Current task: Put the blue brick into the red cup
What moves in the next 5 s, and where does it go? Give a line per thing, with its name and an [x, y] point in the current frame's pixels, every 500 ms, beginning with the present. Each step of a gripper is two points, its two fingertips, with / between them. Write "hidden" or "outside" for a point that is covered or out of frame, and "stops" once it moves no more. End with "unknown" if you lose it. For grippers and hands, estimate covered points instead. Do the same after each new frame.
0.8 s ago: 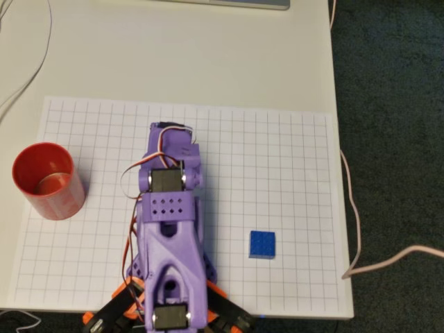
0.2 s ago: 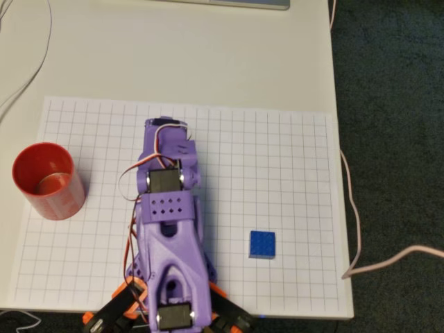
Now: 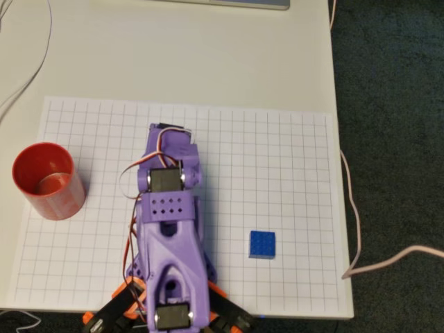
blue brick: [262, 245] [262, 245] [262, 245] [262, 245] [262, 245] [262, 245] [262, 245] [262, 245] [265, 249] [298, 174] hidden
gripper: [168, 136]/[168, 136] [196, 132]/[196, 132] [279, 138]/[279, 138] [292, 212]/[292, 212] [256, 226]/[256, 226] [252, 236]/[274, 246] [243, 235]/[304, 273] [240, 233]/[302, 263] [253, 235]/[269, 243] [315, 197]/[335, 198] [204, 63]/[210, 45]

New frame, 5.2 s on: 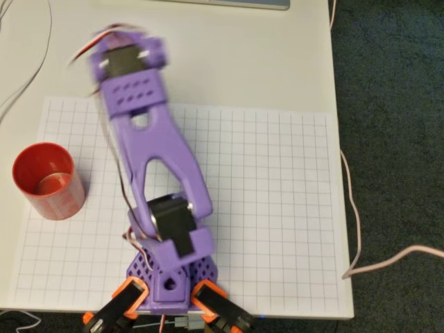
gripper: [116, 71]/[115, 51] [16, 195]/outside [23, 173]/[5, 155] [45, 178]/[30, 160] [52, 179]/outside [43, 156]/[42, 155] [155, 64]/[155, 64] [170, 103]/[170, 103] [165, 150]/[165, 150] stops

